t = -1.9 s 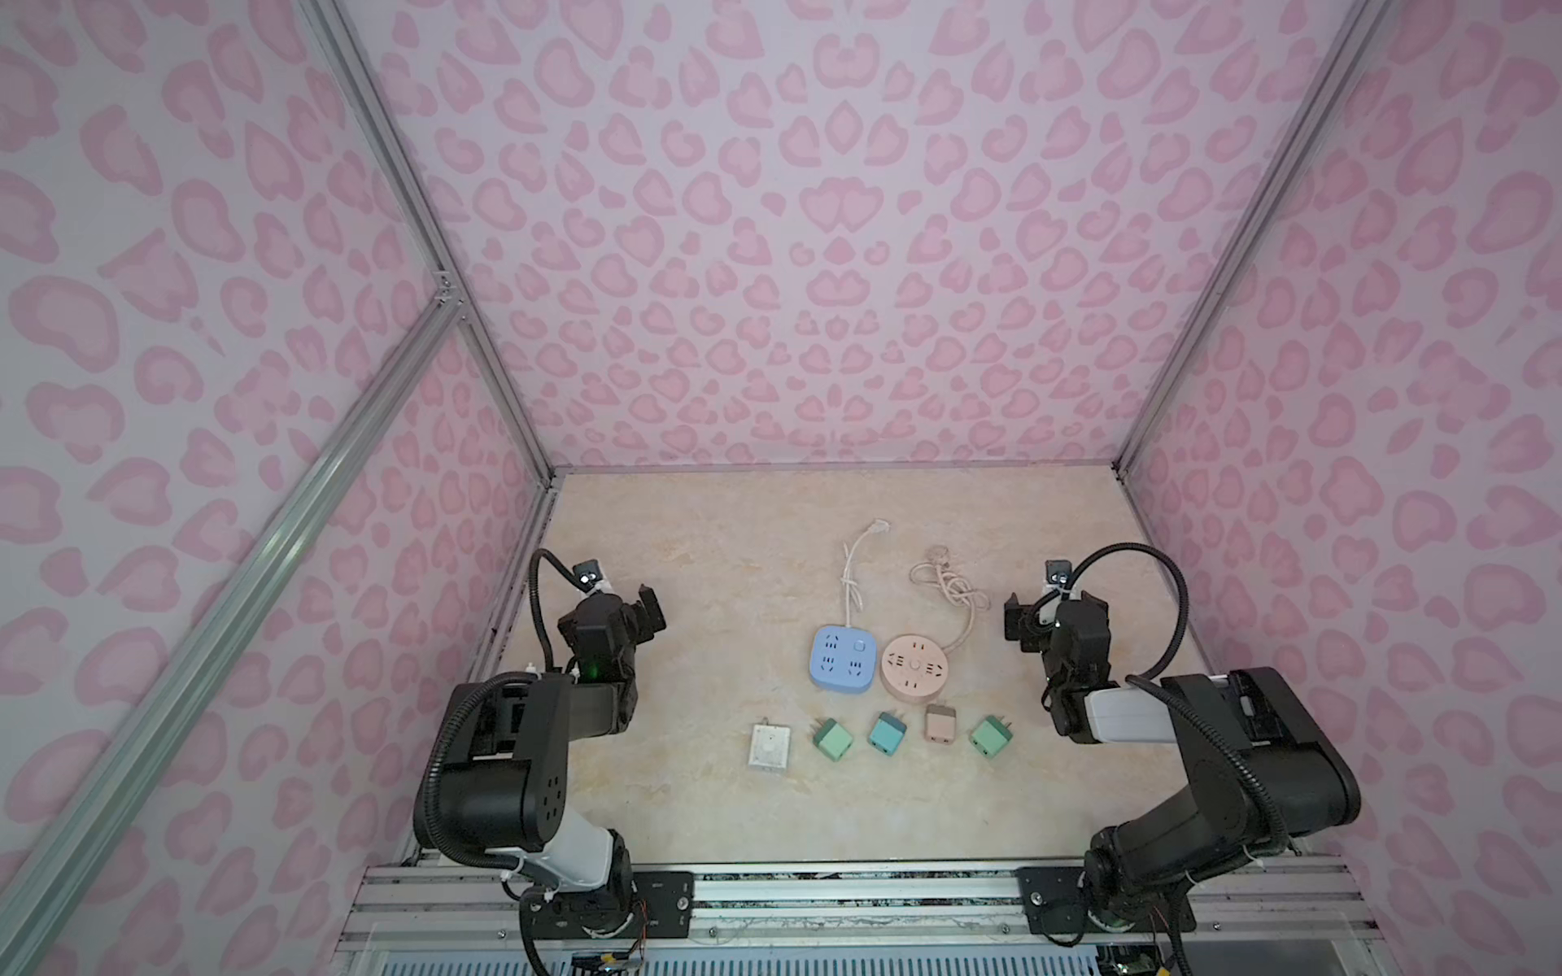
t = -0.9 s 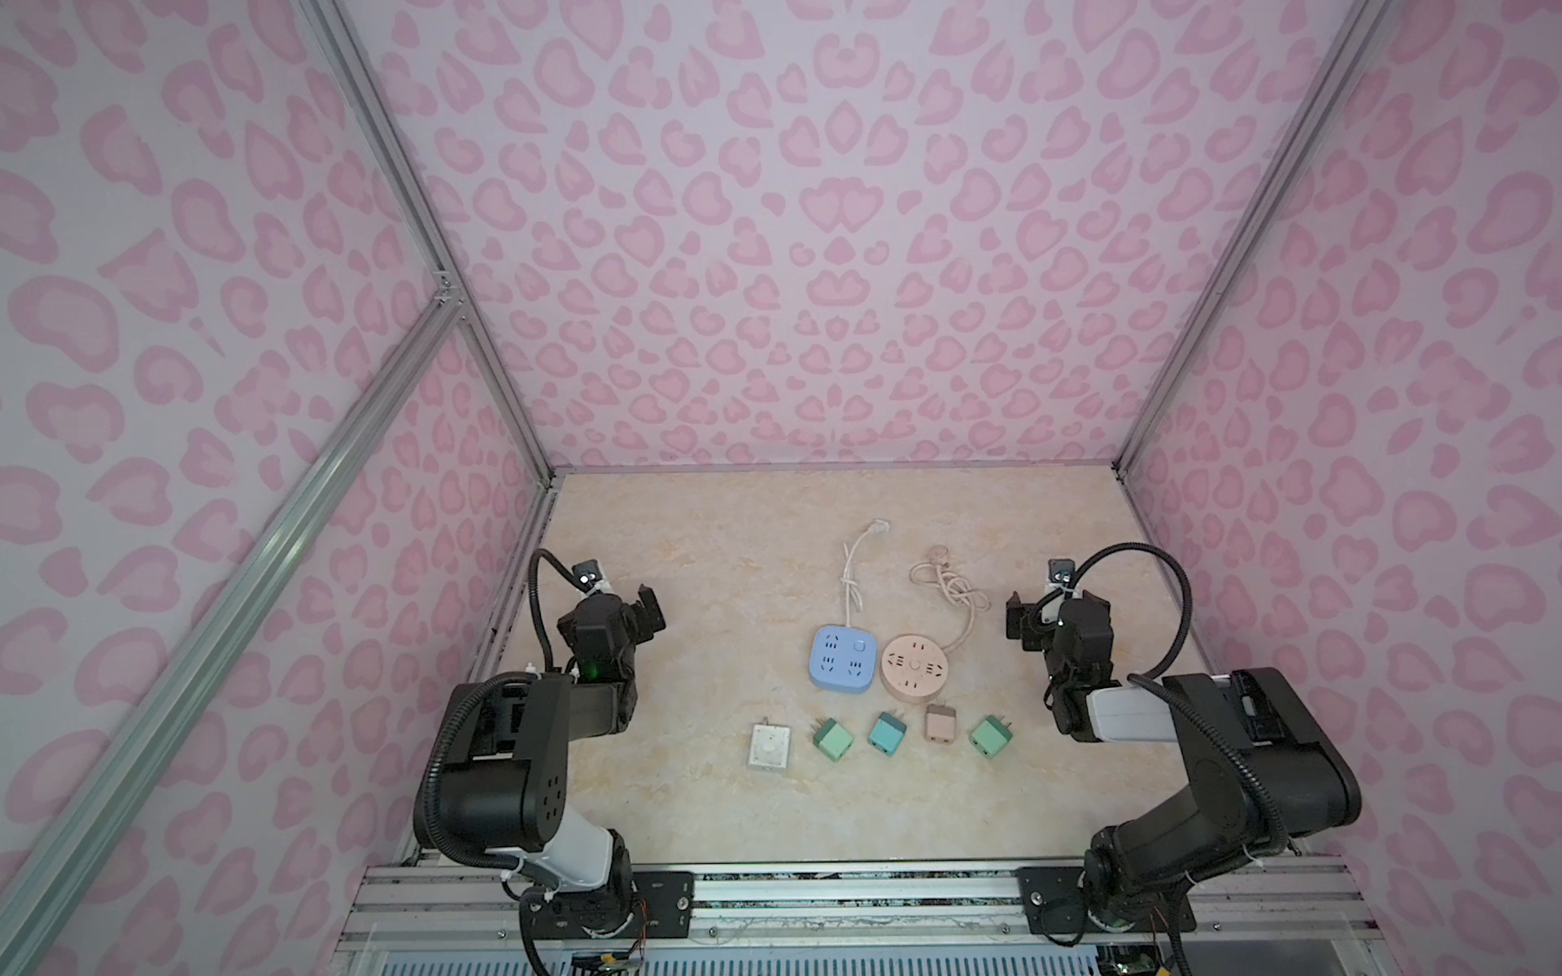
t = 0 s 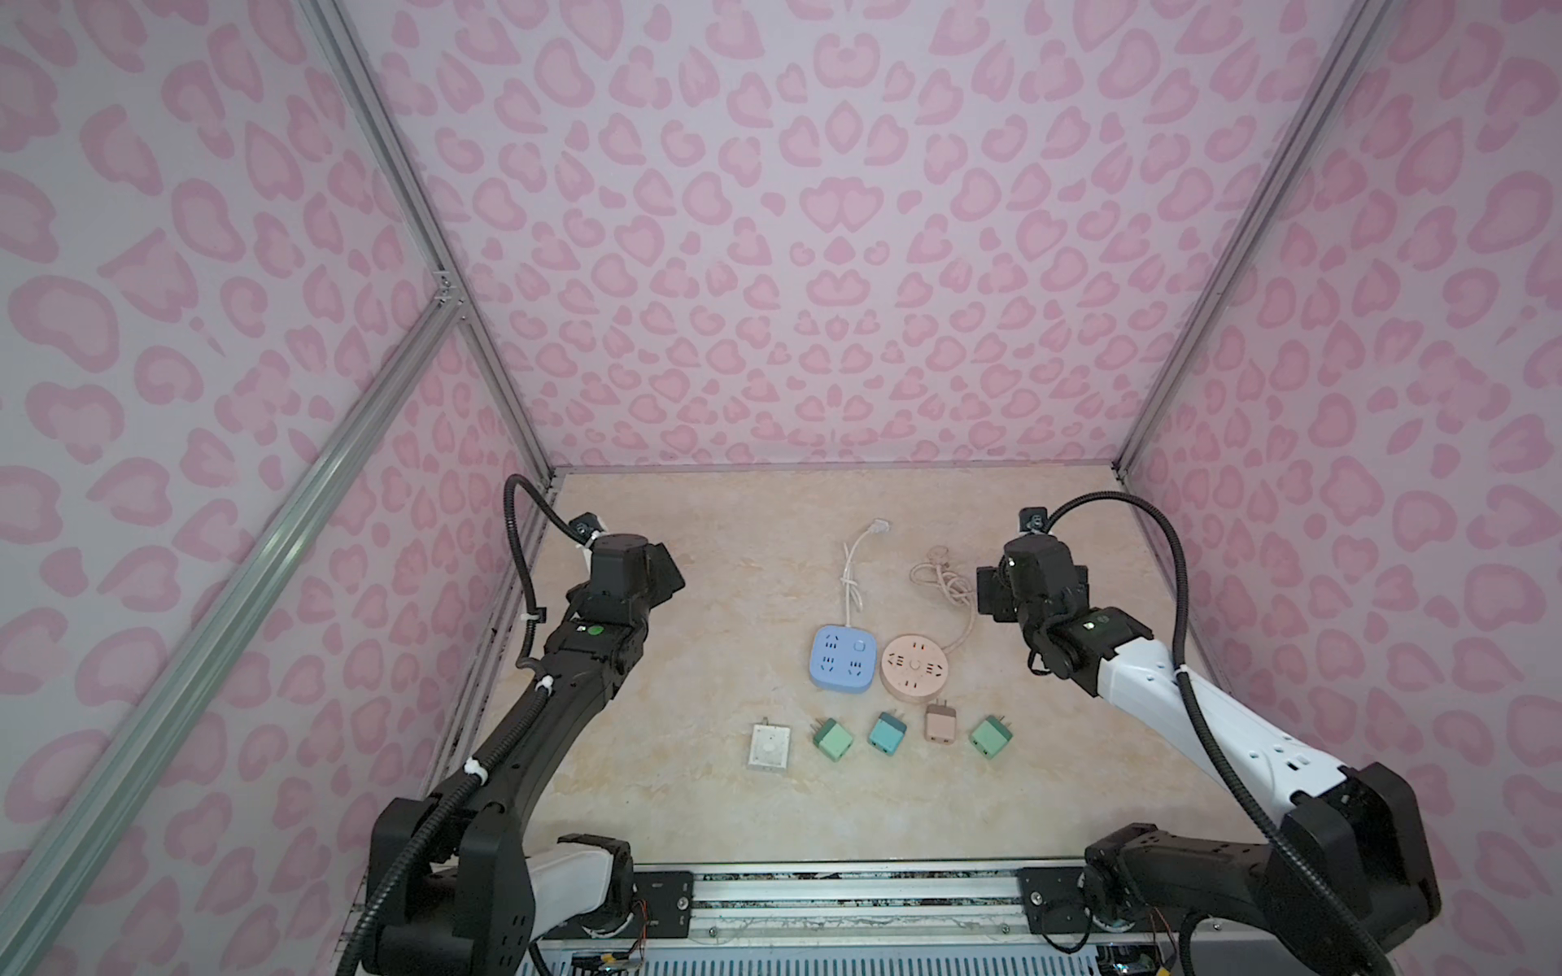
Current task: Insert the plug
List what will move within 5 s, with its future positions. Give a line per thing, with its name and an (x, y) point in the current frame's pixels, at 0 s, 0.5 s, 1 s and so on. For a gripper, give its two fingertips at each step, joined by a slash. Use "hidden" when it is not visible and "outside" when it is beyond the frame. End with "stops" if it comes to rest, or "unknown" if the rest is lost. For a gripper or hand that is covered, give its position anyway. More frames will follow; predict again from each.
green plug: (991, 734) (991, 734) (991, 734) hidden hidden hidden hidden hidden hidden (945, 700) (909, 707)
robot's left gripper: (604, 584)/(661, 555) (666, 638)/(729, 619) (692, 660)/(754, 642) (706, 649)/(767, 632) (708, 651)/(769, 635) (712, 654)/(773, 639) (715, 659)/(775, 644) (714, 663)/(774, 649) (717, 664)/(776, 651) (776, 681)/(826, 672) (826, 693)/(868, 683)
robot's right gripper: (992, 575)/(1058, 575) (1019, 699)/(1069, 710) (998, 721)/(1041, 734) (976, 732)/(1018, 745) (972, 734)/(1013, 749) (1001, 738)/(1040, 755) (997, 738)/(1033, 748) (994, 740)/(1026, 745) (996, 731)/(1016, 733) (950, 711)/(970, 703) (905, 724)/(922, 710)

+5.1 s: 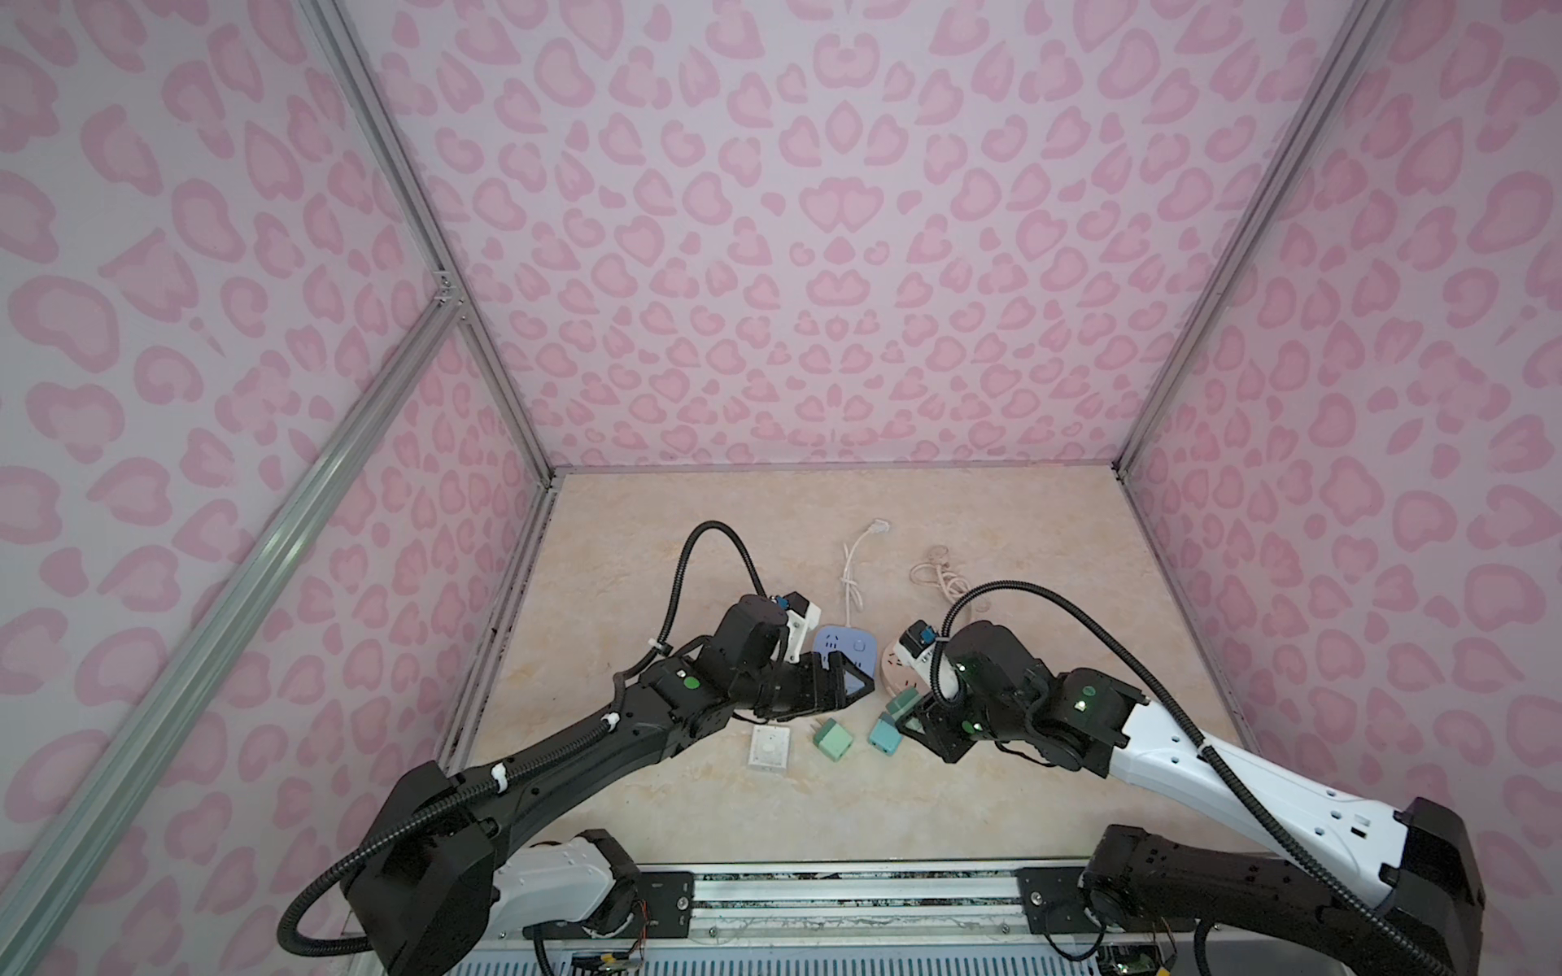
green plug: (903, 708) (888, 705) hidden hidden (865, 644) (873, 628) (880, 616) (881, 613) (879, 612) (906, 593) (918, 590)
robot's left gripper: (832, 696)/(873, 687) (864, 706)/(897, 700) (876, 703)/(893, 699) (878, 697)/(890, 694) (855, 638)/(862, 625) (863, 622)/(866, 606) (875, 625)/(877, 609) (874, 623)/(876, 607) (860, 633)/(868, 593) (720, 617)/(762, 591) (705, 657)/(747, 638)
robot's right gripper: (900, 724)/(917, 710) (880, 724)/(896, 709) (876, 722)/(892, 707) (870, 722)/(895, 700) (900, 669)/(930, 655) (887, 646)/(911, 627) (879, 633)/(900, 614) (875, 626)/(888, 613) (875, 627)/(888, 616) (913, 585)/(935, 585) (915, 585)/(939, 585)

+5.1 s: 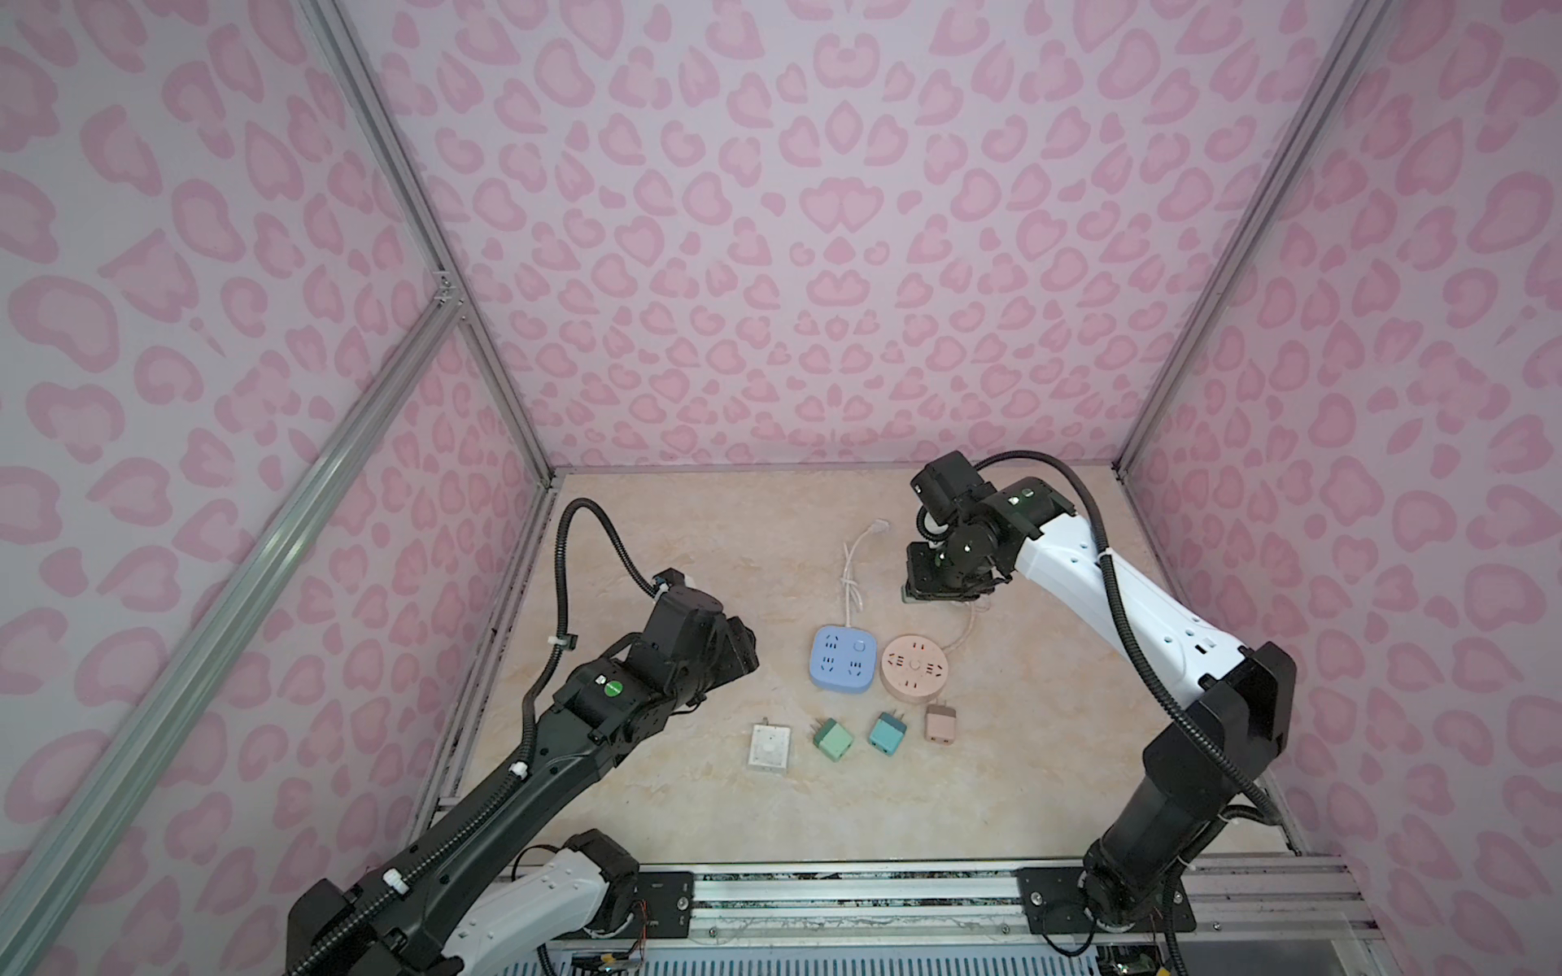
green plug: (920, 590) (931, 610) (931, 622) (926, 630) (925, 636) (923, 637) (921, 637) (914, 623) stops
robot's right gripper: (911, 591)/(935, 591) (918, 616)/(942, 616) (919, 623)/(943, 625) (917, 629)/(940, 633) (915, 635)/(938, 640) (911, 636)/(933, 640) (908, 645)/(931, 647) (900, 623)/(922, 621) (906, 620)/(928, 618) (903, 617)/(933, 615) (912, 616)/(940, 614)

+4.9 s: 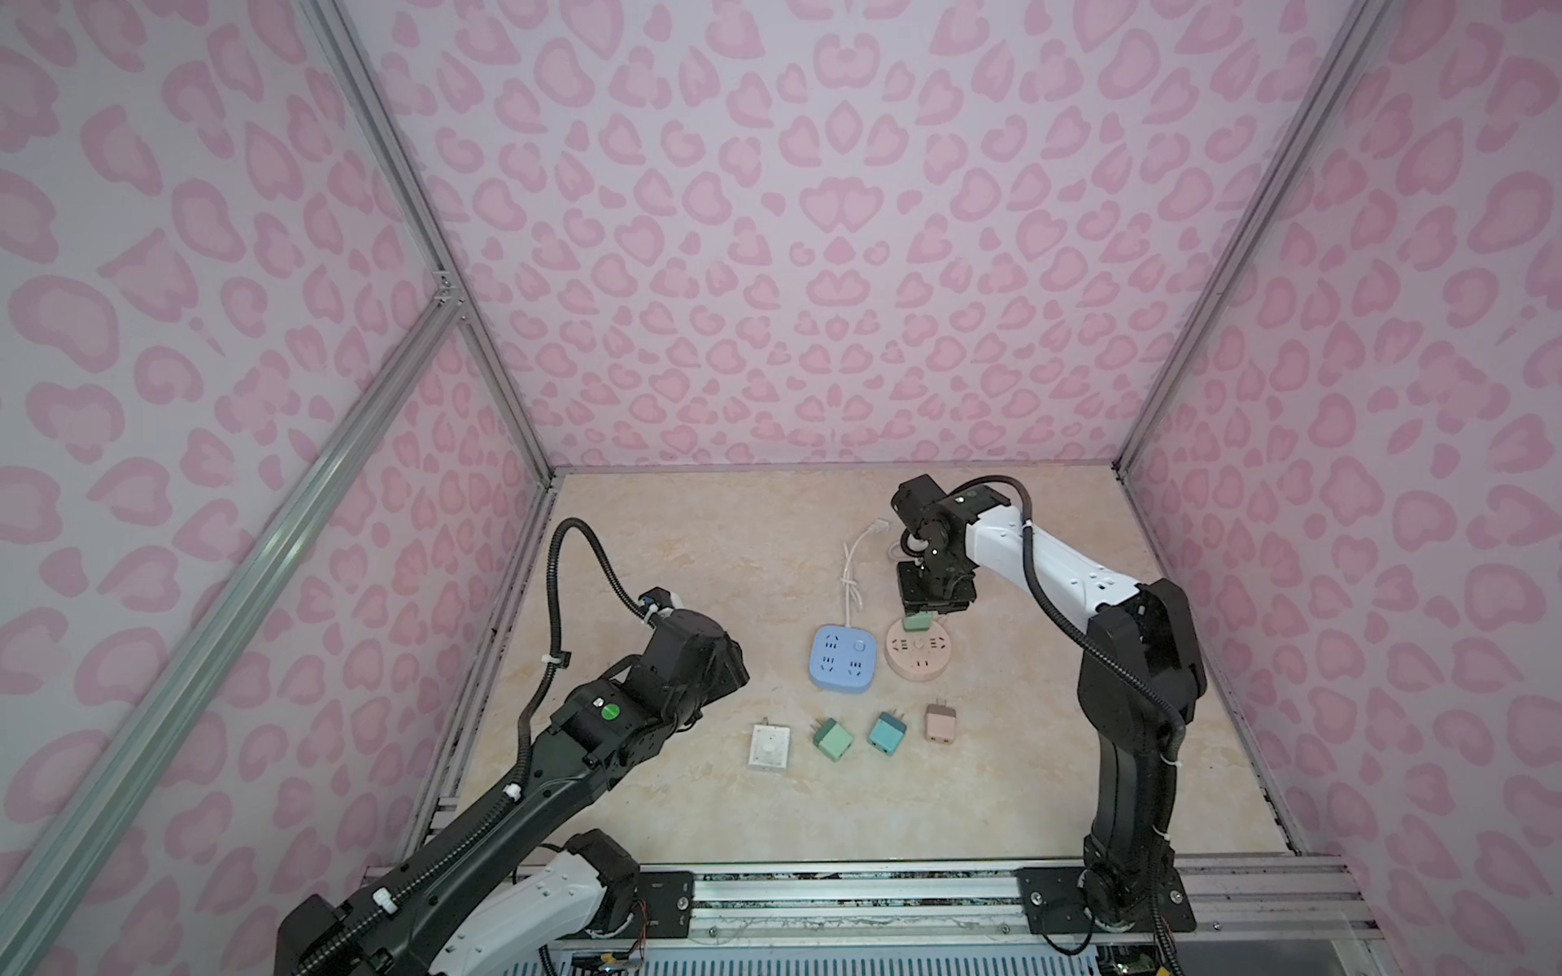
robot's left gripper: (698, 667)/(739, 648) (701, 674)/(741, 654) (713, 679)/(754, 661) (720, 676)/(760, 659) (720, 676)/(761, 659) (719, 679)/(759, 662) (739, 692)/(777, 679) (802, 687)/(829, 676) (822, 696)/(846, 687) (838, 697)/(851, 692) (839, 696)/(852, 691)
robot's right gripper: (909, 612)/(938, 611) (910, 676)/(943, 667) (925, 715)/(968, 708) (930, 719)/(968, 716) (928, 729)/(964, 729) (933, 732)/(955, 732) (909, 721)/(930, 716) (863, 729)/(881, 717) (840, 720)/(857, 706) stops

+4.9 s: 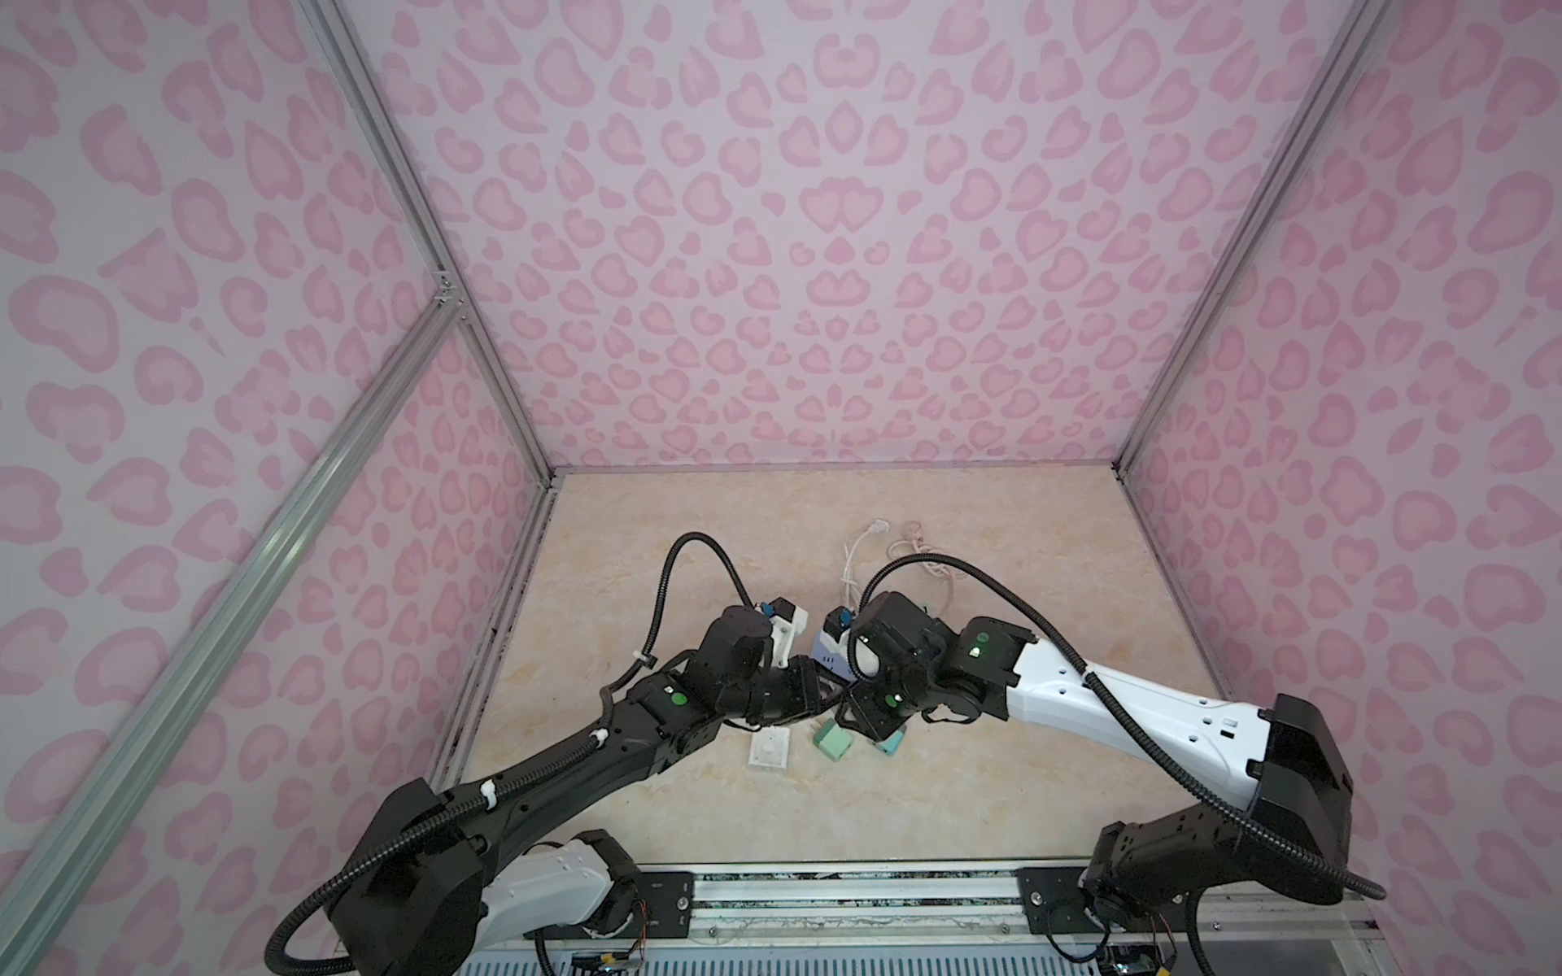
pink plug: hidden (832, 686) (808, 610) (820, 586) (830, 578) (827, 573) (827, 573) (830, 578) (894, 596) (934, 610) (958, 623)
robot's left gripper: (840, 696)/(852, 691) (818, 676)/(832, 671) (788, 607)/(799, 598) (801, 585)/(808, 575) (814, 579)/(818, 569) (813, 576)/(816, 567) (815, 574)/(818, 565) (814, 583)/(823, 559) (738, 619)/(776, 604) (702, 659)/(744, 647) (711, 658)/(752, 648)
robot's right gripper: (841, 718)/(858, 704) (863, 694)/(894, 679) (882, 621)/(899, 624) (844, 599)/(855, 607) (845, 571)/(851, 578) (839, 566)/(844, 575) (829, 561)/(829, 566) (829, 565)/(830, 570) (887, 572)/(894, 577) (951, 600)/(964, 601) (968, 609)/(980, 609)

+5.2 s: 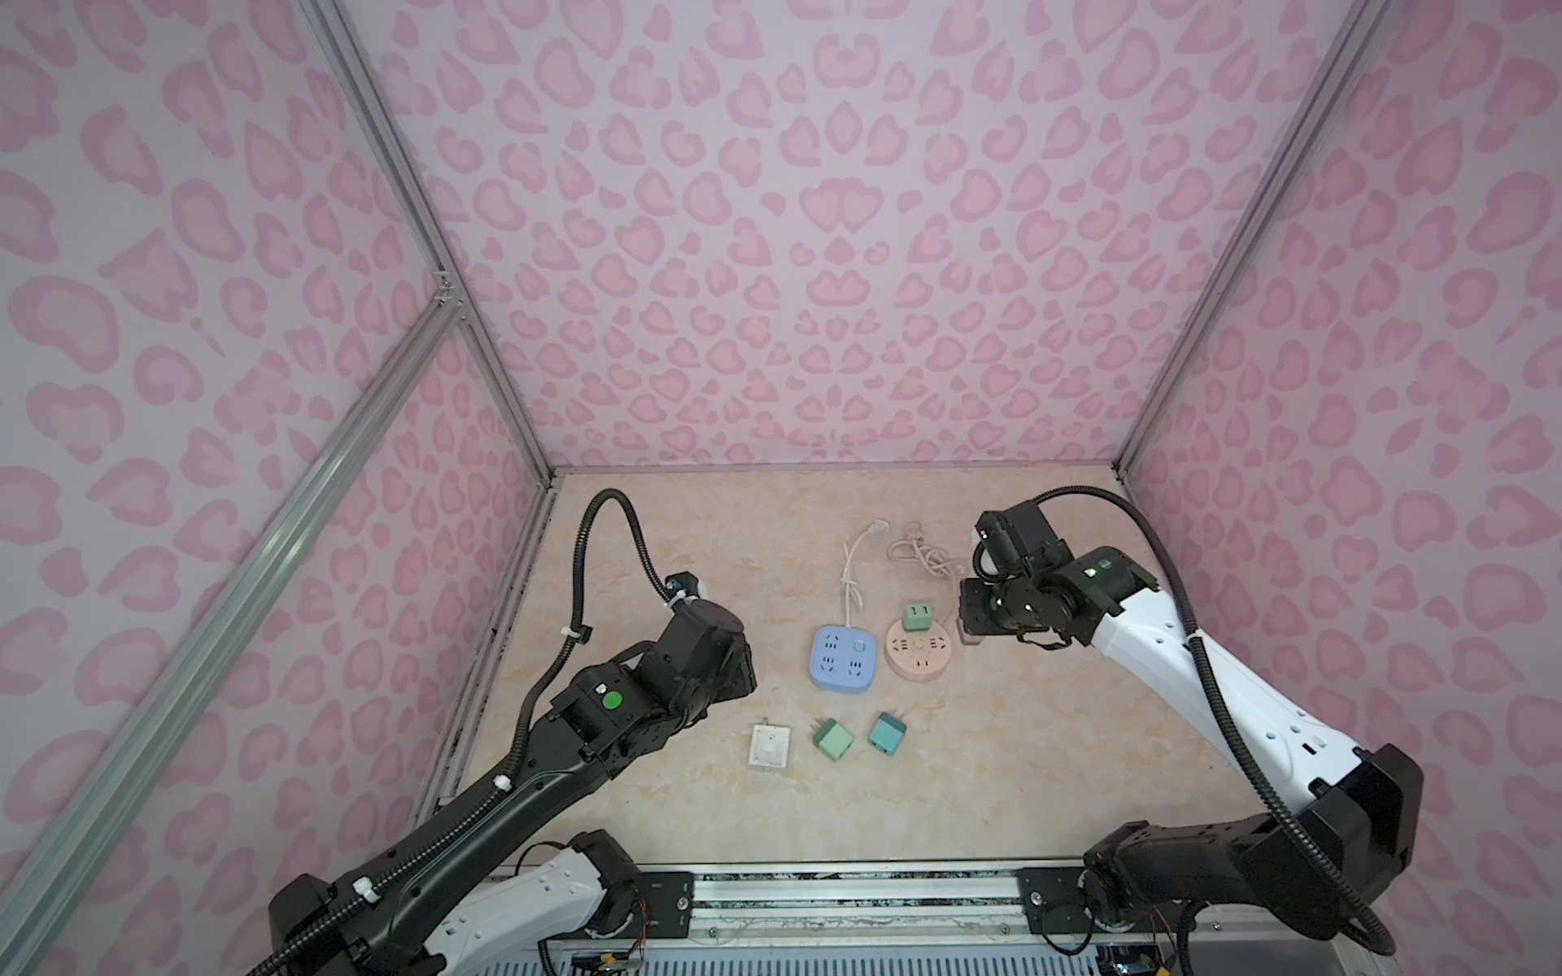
pink plug: (969, 630) (963, 624) (956, 628) (945, 634) (940, 635) (937, 637) (936, 638) (932, 639) (928, 634) stops
robot's right gripper: (966, 611)/(979, 611) (960, 602)/(973, 602) (951, 613)/(963, 612) (940, 615)/(951, 614) (936, 617)/(948, 616) stops

